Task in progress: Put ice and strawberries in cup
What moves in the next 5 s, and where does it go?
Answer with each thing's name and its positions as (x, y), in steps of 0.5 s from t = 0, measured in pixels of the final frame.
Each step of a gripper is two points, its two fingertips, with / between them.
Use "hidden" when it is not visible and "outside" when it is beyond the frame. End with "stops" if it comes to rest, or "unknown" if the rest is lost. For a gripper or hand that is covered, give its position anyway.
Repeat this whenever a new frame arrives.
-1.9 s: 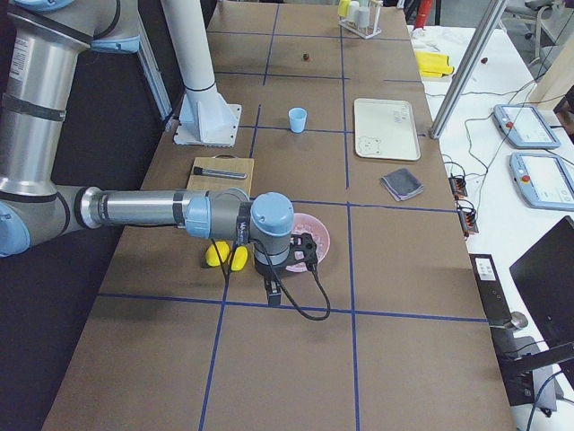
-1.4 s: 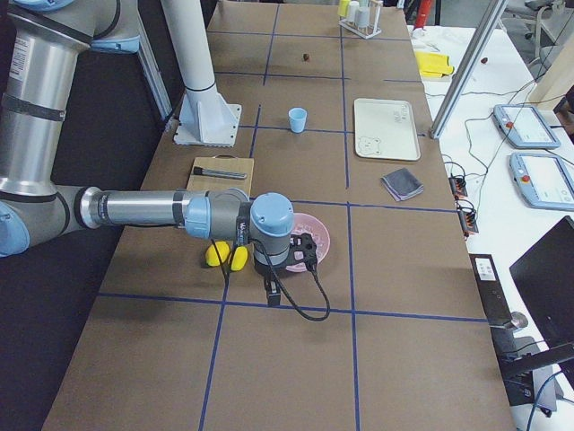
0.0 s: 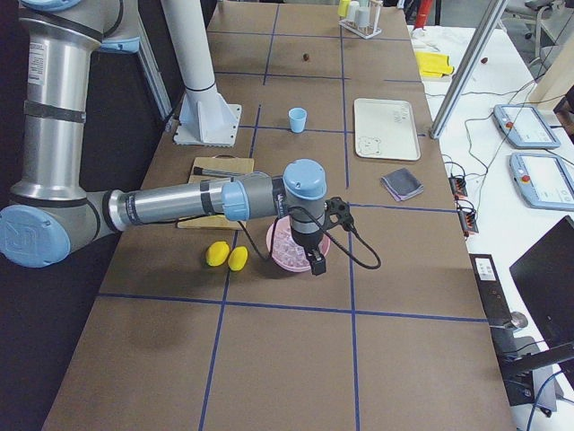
clear ice cube: hidden hidden hidden (313, 236) (313, 236) (313, 236) (313, 236) (317, 231) (327, 215) (330, 192) (320, 159)
robot's right gripper: (302, 245)/(314, 273) (307, 220)/(323, 241) (305, 218)/(319, 239) (303, 221)/(317, 242) (303, 222)/(316, 242) (302, 228)/(314, 245) (306, 232)/(311, 240) (309, 231)/(313, 236) (321, 220)/(323, 226) (334, 187)/(336, 193) (329, 150)/(330, 156)

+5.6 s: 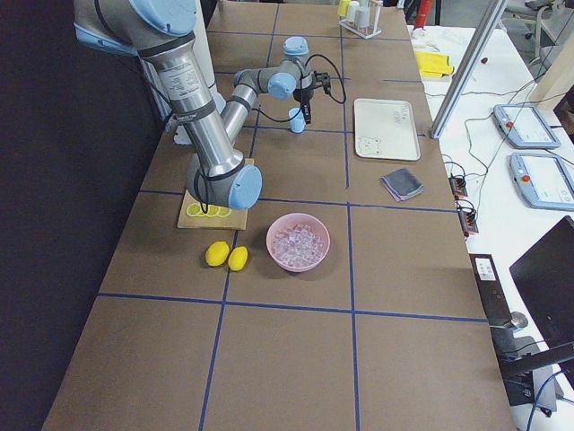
clear ice cube: (309, 122) (302, 113) (300, 111) hidden hidden hidden hidden hidden hidden hidden hidden
robot's right gripper: (308, 119)/(309, 124) (301, 106)/(302, 110) (301, 109)/(301, 113) (299, 103)/(300, 115) (302, 103)/(305, 118) (312, 123)/(319, 138) (313, 164)/(326, 180) (307, 191)/(322, 210) (301, 203)/(320, 220) (298, 211)/(320, 226) (298, 222)/(318, 238)

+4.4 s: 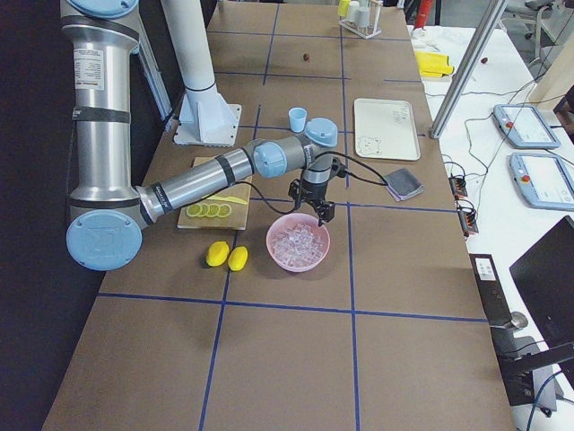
clear ice cube: (298, 236) (298, 236) (298, 236) (298, 236) (298, 236) (298, 236) (298, 236) (301, 232) (311, 213) (316, 181) (321, 148)
robot's right gripper: (298, 210)/(320, 225) (298, 222)/(318, 237) (294, 221)/(311, 237) (290, 223)/(306, 237) (287, 227)/(303, 240) (288, 230)/(300, 241) (291, 234)/(296, 238) (294, 230)/(299, 235) (309, 212)/(312, 217) (323, 177)/(324, 183) (319, 143)/(320, 148)

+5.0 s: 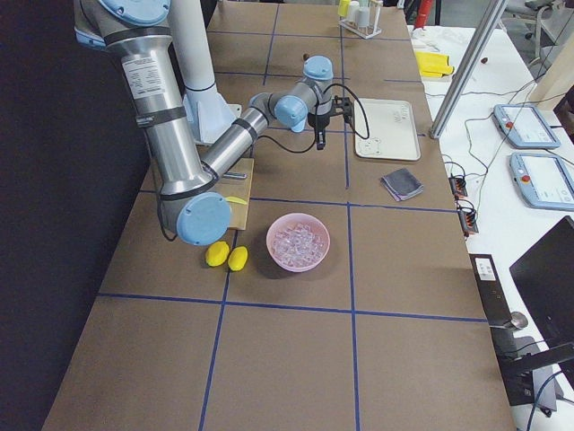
clear ice cube: (321, 148) (304, 117) (300, 109) (298, 108) (298, 110) hidden hidden hidden hidden hidden hidden
robot's right gripper: (319, 143)/(320, 149) (304, 113)/(304, 117) (301, 102)/(300, 105) (299, 106)/(299, 110) (298, 102)/(298, 112) (302, 101)/(303, 115) (308, 121)/(315, 136) (314, 159)/(326, 176) (305, 199)/(319, 218) (301, 224)/(315, 243) (301, 236)/(312, 254)

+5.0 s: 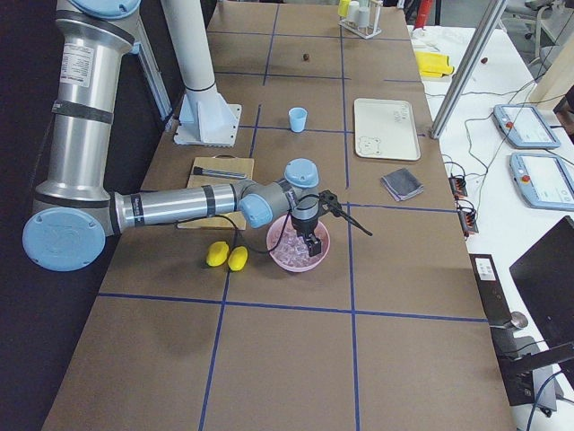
clear ice cube: (303, 251) (303, 251) (303, 251) (303, 251) (304, 246) (309, 227) (317, 199) (321, 171) (315, 146) (308, 120) (303, 101)
robot's right gripper: (301, 236)/(312, 254) (298, 239)/(309, 256) (297, 239)/(307, 255) (297, 245)/(302, 254) (297, 245)/(301, 251) (304, 226)/(306, 232) (322, 196)/(322, 201) (322, 159)/(323, 164) (319, 126)/(320, 130) (307, 110)/(308, 114) (303, 95)/(303, 99)

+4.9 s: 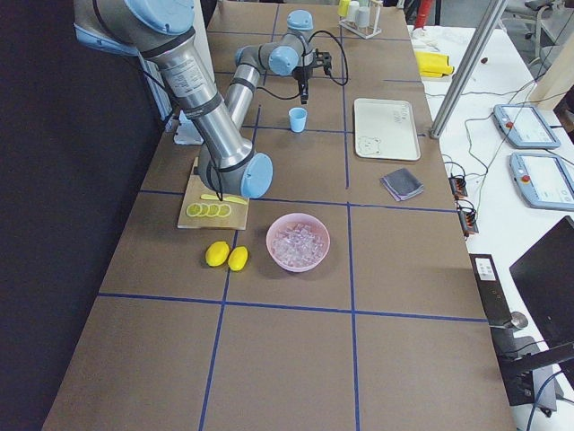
robot's right gripper: (303, 99)/(304, 103) (302, 93)/(302, 97) (297, 102)/(297, 105) (295, 103)/(296, 107) (295, 96)/(297, 108) (314, 98)/(317, 112) (339, 123)/(348, 139) (350, 178)/(364, 198) (326, 241)/(336, 269) (293, 277)/(297, 310) (291, 277)/(293, 310)

